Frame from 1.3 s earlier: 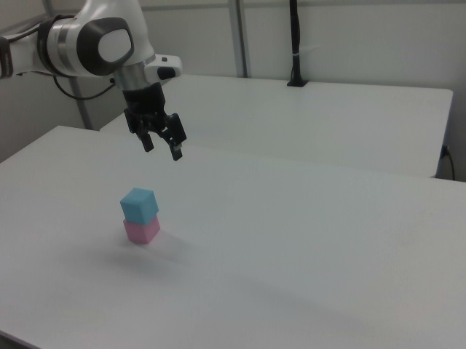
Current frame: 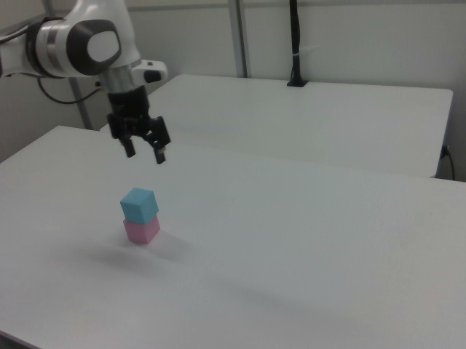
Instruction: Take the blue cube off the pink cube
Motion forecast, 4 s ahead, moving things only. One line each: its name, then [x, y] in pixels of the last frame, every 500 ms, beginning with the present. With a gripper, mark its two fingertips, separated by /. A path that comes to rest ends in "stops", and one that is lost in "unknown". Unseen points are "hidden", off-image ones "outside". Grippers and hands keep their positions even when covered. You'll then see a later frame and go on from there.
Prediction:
blue cube: [140, 206] [140, 206] [140, 202] [141, 195] [160, 195] [181, 197] [186, 197] stops
gripper: [160, 162]/[132, 157] [139, 185]/[111, 182] [149, 206]/[122, 203] [149, 201]/[132, 200] [180, 182]/[163, 180] [195, 200]/[179, 199] [197, 197]/[172, 195] [188, 163]/[162, 160] [171, 138]/[143, 133]

